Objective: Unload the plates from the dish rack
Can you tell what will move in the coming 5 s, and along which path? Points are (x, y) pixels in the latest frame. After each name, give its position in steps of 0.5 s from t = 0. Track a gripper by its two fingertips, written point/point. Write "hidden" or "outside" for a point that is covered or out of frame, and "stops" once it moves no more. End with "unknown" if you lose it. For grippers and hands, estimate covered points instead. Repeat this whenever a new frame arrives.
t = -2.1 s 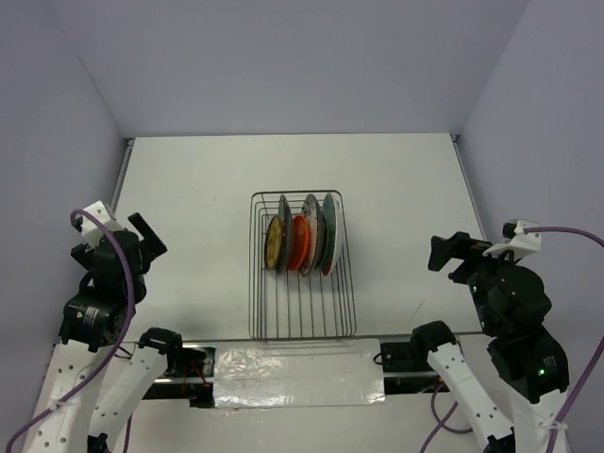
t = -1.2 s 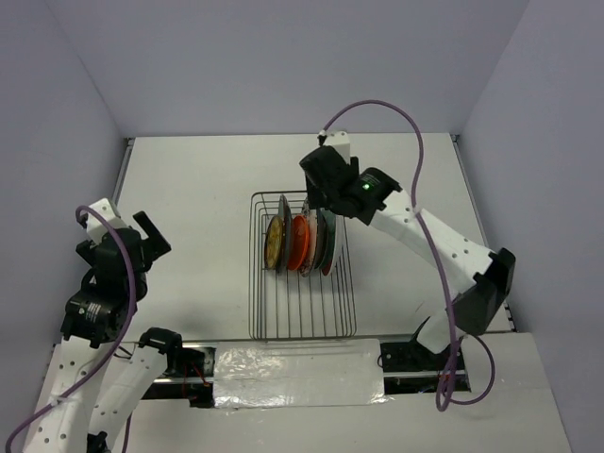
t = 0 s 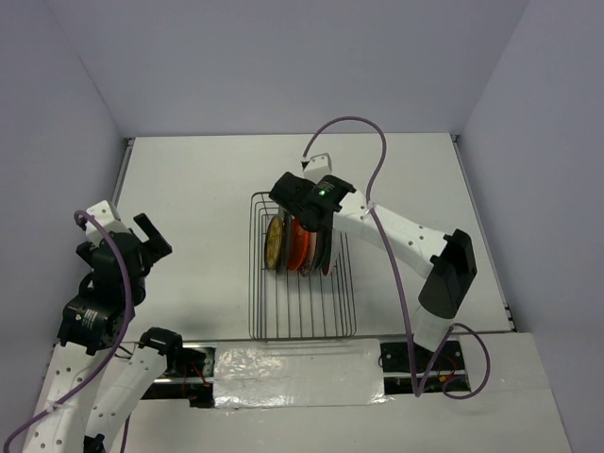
red and teal plate: (331, 234) (332, 224) (336, 203) (406, 197) (401, 214) (404, 210) (401, 214) stops
white floral plate: (311, 234) (311, 234) (311, 234) (311, 234) (311, 234) (311, 234) (311, 234) (311, 234) (310, 234) (310, 226) (330, 198)
robot's right gripper: (337, 216)/(338, 215) (334, 199)/(335, 198) (344, 178)/(345, 178) (439, 184)/(440, 185) (428, 212)/(428, 212) (420, 207)/(430, 225) (402, 183)/(428, 201) (304, 202)/(335, 197) (318, 220)/(325, 217) (316, 210)/(318, 209) (325, 176)/(327, 175)

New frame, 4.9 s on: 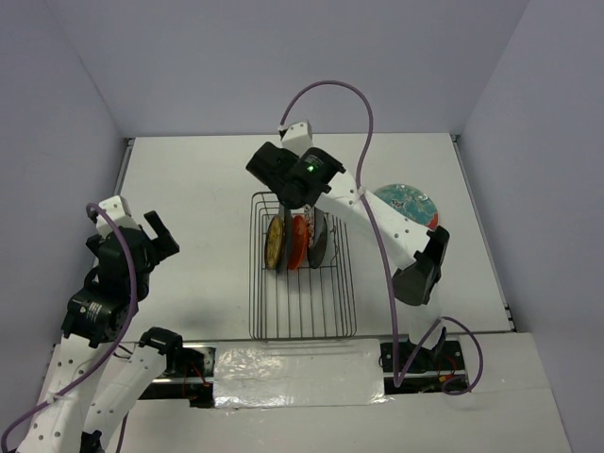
white floral plate: (310, 206) (399, 173) (409, 214) (403, 213) (405, 213) (406, 216) (400, 215) stops
robot's right gripper: (320, 185)/(322, 184) (427, 161)/(429, 162) (430, 226)/(430, 228) (429, 214)/(429, 216) (425, 214)/(431, 226) (419, 211)/(433, 228) (411, 216)/(435, 232) (358, 199)/(389, 204) (273, 221)/(305, 214) (281, 223)/(293, 220) (289, 216)/(290, 216)

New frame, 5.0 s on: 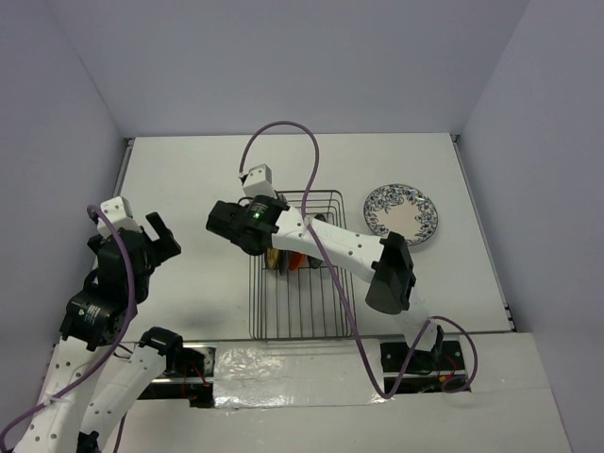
large dark teal plate: (284, 234) (285, 227) (299, 201) (365, 191) (409, 219) (406, 217) stops
robot's left gripper: (132, 245)/(169, 230) (133, 245)/(169, 231) (133, 245)/(170, 231) (132, 245)/(169, 231) (133, 245)/(169, 232) (134, 245)/(170, 232) (135, 245)/(171, 232) (136, 245)/(173, 232) (146, 243)/(182, 231) (148, 242)/(184, 232) (150, 242)/(187, 232)
robot's right gripper: (289, 216)/(290, 216) (288, 210)/(289, 210) (309, 179)/(310, 179) (443, 173)/(444, 173) (439, 224)/(439, 225) (437, 226)/(438, 230) (425, 222)/(435, 244) (411, 231)/(430, 254) (383, 217)/(409, 227) (326, 225)/(347, 223) (329, 233)/(331, 233)

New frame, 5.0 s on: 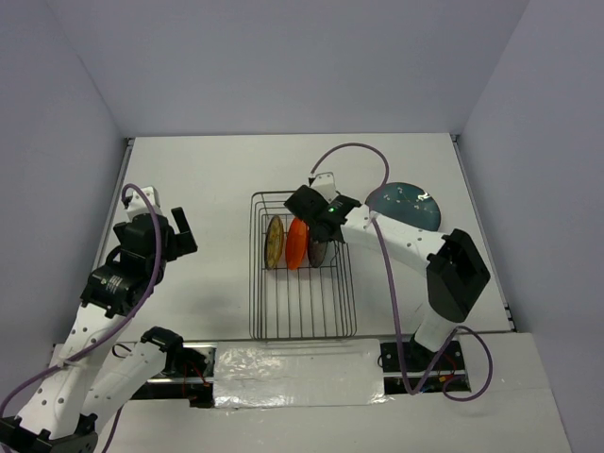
small blue patterned plate: (318, 241) (326, 216) (294, 226) (273, 232) (294, 218) (264, 225) (186, 174) (190, 195) (194, 200) stops
robot's left gripper: (151, 242)/(187, 232) (159, 239)/(195, 232) (233, 216)/(255, 223) (238, 227)/(257, 237) (229, 215)/(250, 225) (245, 218)/(245, 218) (166, 181)/(167, 181) (173, 203)/(176, 198) (156, 232)/(172, 207) (140, 209)/(168, 190) (144, 231)/(175, 216)
robot's right gripper: (330, 232)/(330, 232) (338, 208)/(339, 208) (316, 219)/(317, 219) (291, 214)/(292, 213) (311, 212)/(312, 211) (275, 219)/(293, 210) (335, 219)/(359, 220) (346, 234)/(373, 230) (317, 228)/(350, 227) (301, 227)/(318, 225) (308, 225)/(310, 225)

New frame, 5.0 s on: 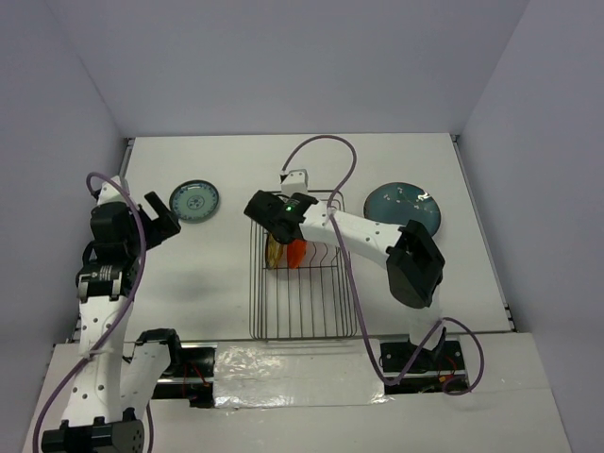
small orange plate: (296, 241) (299, 230) (305, 211) (280, 214) (262, 207) (206, 193) (194, 196) stops
robot's left gripper: (144, 230)/(175, 216) (144, 231)/(175, 216) (196, 212)/(218, 207) (247, 211)/(261, 217) (233, 200)/(233, 200) (173, 196)/(173, 196) (176, 210)/(183, 199) (156, 216)/(175, 192) (148, 226)/(178, 211) (144, 237)/(176, 222) (144, 237)/(176, 222)
robot's right gripper: (307, 225)/(310, 225) (311, 215)/(311, 215) (318, 188)/(318, 188) (302, 196)/(302, 196) (304, 196)/(331, 195) (337, 216)/(364, 216) (344, 223)/(370, 222) (307, 239)/(340, 232) (271, 221)/(295, 217) (281, 228)/(285, 228) (285, 220)/(286, 220)

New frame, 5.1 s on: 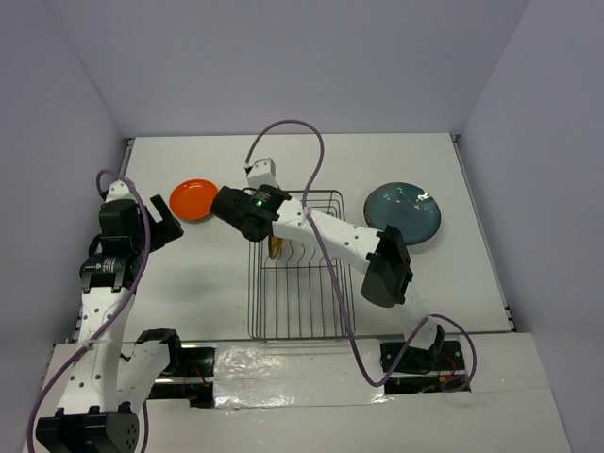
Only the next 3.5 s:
small yellow patterned plate: (275, 231) (281, 222) (277, 226) (243, 217) (193, 190) (195, 200) stops
robot's left gripper: (144, 237)/(176, 222) (204, 221)/(225, 217) (239, 231)/(250, 235) (237, 215)/(237, 215) (181, 200)/(181, 200) (175, 216)/(187, 196) (149, 212)/(170, 189) (122, 216)/(160, 202)
robot's right gripper: (285, 215)/(286, 214) (305, 202)/(305, 202) (287, 210)/(288, 210) (276, 216)/(305, 211) (316, 228)/(344, 226) (321, 235)/(349, 232) (333, 237)/(365, 233) (406, 219)/(445, 220)

